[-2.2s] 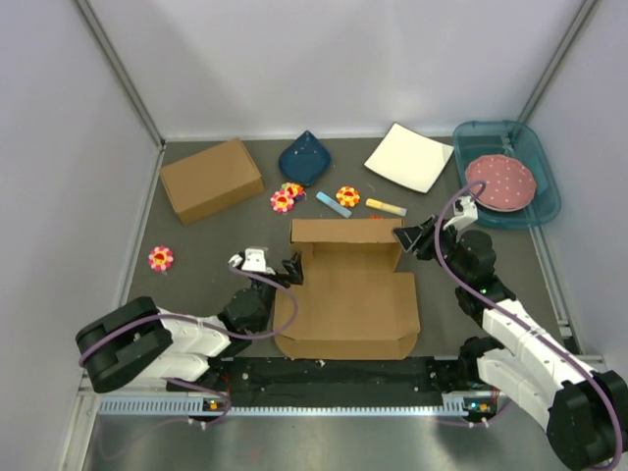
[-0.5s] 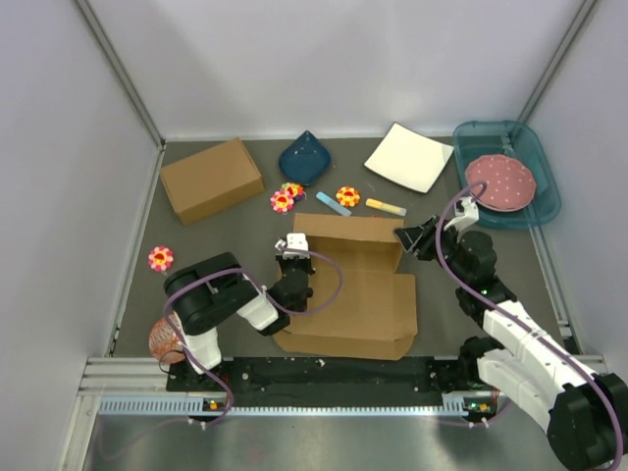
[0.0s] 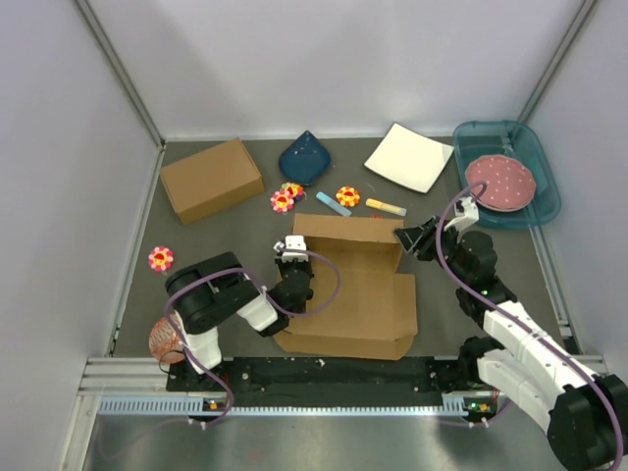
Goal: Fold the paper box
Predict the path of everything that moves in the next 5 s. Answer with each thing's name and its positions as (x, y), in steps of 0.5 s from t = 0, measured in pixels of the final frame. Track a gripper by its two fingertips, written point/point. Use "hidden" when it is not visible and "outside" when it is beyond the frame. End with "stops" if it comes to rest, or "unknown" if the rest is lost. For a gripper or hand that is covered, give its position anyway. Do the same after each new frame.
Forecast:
brown cardboard box with hinged lid: (346, 289) (347, 289) (347, 289) (347, 289) (345, 288) (341, 286) (337, 283) (335, 283) (334, 282) stops
robot's left gripper: (295, 246)/(302, 245) (297, 247)/(297, 247) (277, 257)/(302, 257) (273, 251)/(301, 251) (272, 241)/(297, 239) (276, 233)/(296, 231) (290, 228)/(290, 228) (277, 230)/(298, 229) (287, 227)/(293, 226) (294, 223)/(294, 223) (288, 224)/(295, 222)

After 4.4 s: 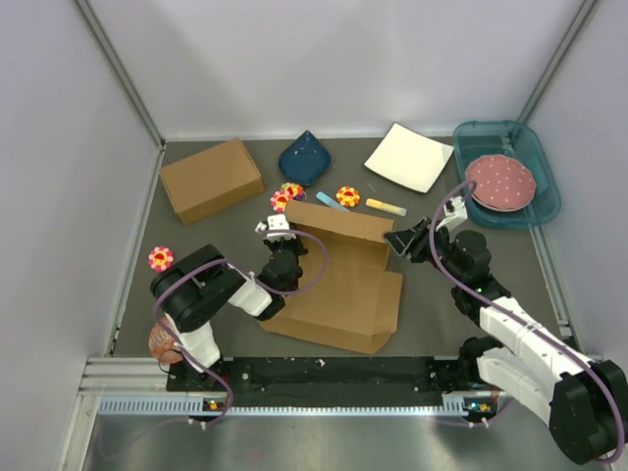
robot's left gripper: (292, 223)/(294, 223) (292, 223)/(294, 222) (275, 237)/(297, 233) (270, 241)/(296, 238) (262, 236)/(289, 235) (269, 209)/(294, 204) (285, 214)/(296, 212) (289, 211)/(297, 209) (288, 215)/(296, 212) (283, 220)/(290, 217) (283, 221)/(290, 218)

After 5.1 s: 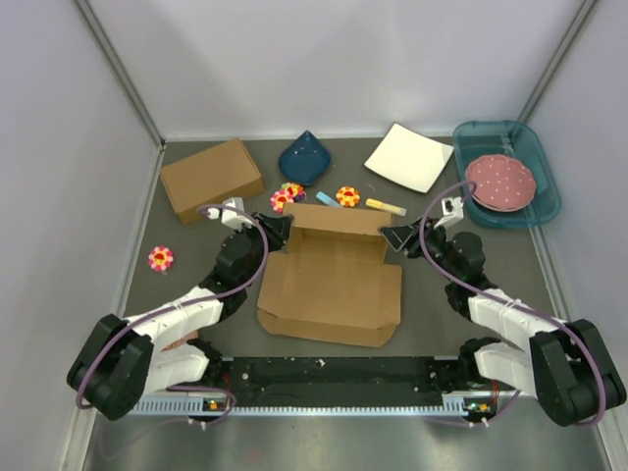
robot's left gripper: (284, 222)/(291, 219) (283, 219)/(291, 216) (276, 219)/(293, 211) (274, 215)/(291, 207) (280, 208)/(293, 202) (290, 208)/(290, 208) (282, 213)/(293, 208) (271, 217)/(291, 208) (264, 216)/(288, 205) (255, 210)/(280, 200) (232, 231)/(256, 220)
robot's right gripper: (383, 230)/(391, 231) (381, 230)/(396, 234) (379, 226)/(397, 232) (382, 214)/(401, 222) (383, 217)/(397, 224) (383, 224)/(392, 228) (385, 223)/(398, 229) (386, 223)/(403, 230) (389, 223)/(409, 230) (384, 212)/(407, 213) (340, 233)/(361, 212)

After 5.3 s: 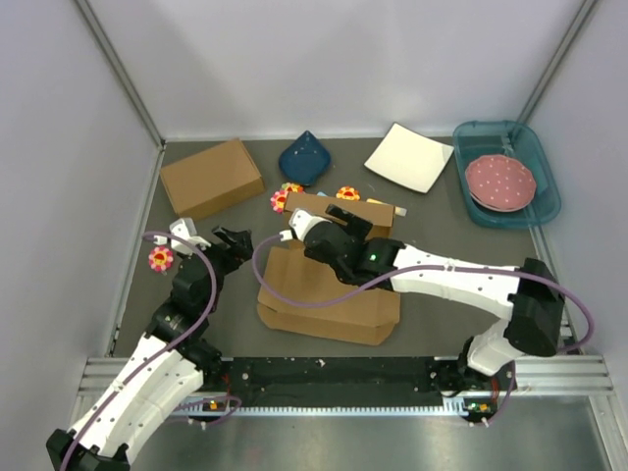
brown cardboard box with hinged lid: (332, 270) (332, 270) (337, 255) (342, 240) (350, 229) (348, 241) (345, 252) (344, 253) (342, 254) (341, 255) (346, 286)
robot's left gripper: (224, 243)/(247, 230) (221, 249)/(244, 236) (219, 247)/(242, 234) (209, 217)/(233, 204) (217, 216)/(241, 205) (239, 233)/(261, 224) (248, 237)/(269, 228) (249, 237)/(270, 228) (249, 238)/(270, 230) stops
robot's right gripper: (341, 240)/(354, 217) (341, 225)/(344, 214) (346, 214)/(346, 214) (377, 196)/(377, 196) (416, 206)/(416, 206) (402, 232)/(402, 232) (401, 228)/(420, 234) (382, 217)/(415, 211) (390, 218)/(412, 209) (405, 231)/(417, 225) (431, 262)/(431, 262)

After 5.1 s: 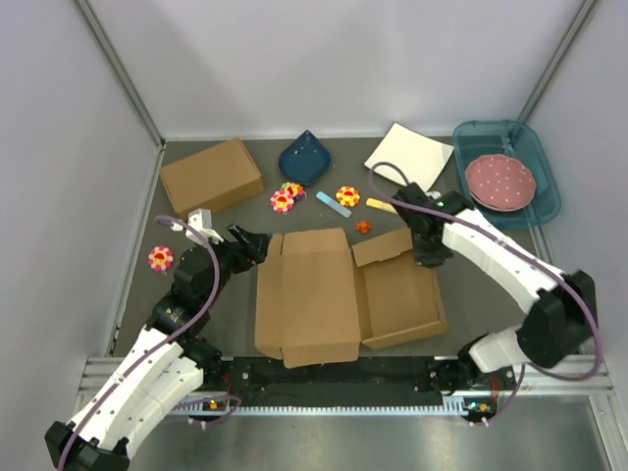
brown cardboard box with hinged lid: (347, 295) (326, 265) (342, 225) (338, 229) (328, 226) (325, 226) (326, 228) stops
robot's left gripper: (248, 242)/(268, 234) (243, 234)/(265, 226) (235, 225)/(257, 219) (244, 255)/(270, 249) (235, 255)/(261, 249) (251, 263)/(275, 256) (266, 274)/(292, 266) (272, 283)/(299, 276) (273, 290)/(296, 285) (277, 282)/(294, 282) (277, 278)/(283, 279)
robot's right gripper: (433, 265)/(433, 265) (416, 276)/(416, 276) (408, 287)/(408, 287) (385, 268)/(396, 286) (379, 238)/(401, 247) (397, 174)/(431, 178) (385, 233)/(415, 230) (379, 273)/(405, 270) (371, 291)/(396, 289) (363, 294)/(394, 291) (366, 256)/(399, 252)

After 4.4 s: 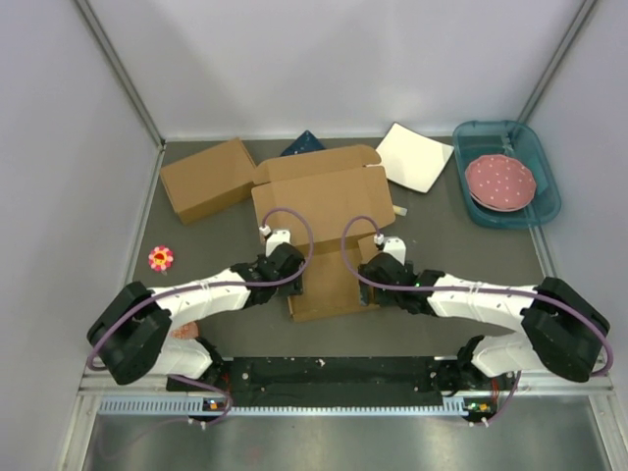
robot's left gripper: (278, 284)/(297, 284) (276, 278)/(283, 279) (277, 283)/(282, 283) (280, 283)/(283, 283) (280, 284)/(282, 284) (280, 284)/(282, 284) (279, 285)/(281, 285) stops
robot's right gripper: (363, 295)/(391, 292) (365, 257)/(398, 253) (370, 269)/(390, 264) (381, 271)/(382, 271) (377, 271)/(389, 267) (367, 254)/(382, 249) (378, 261)/(382, 260) (379, 262)/(381, 261) (379, 262)/(381, 262) (377, 270)/(393, 267) (378, 272)/(387, 270)

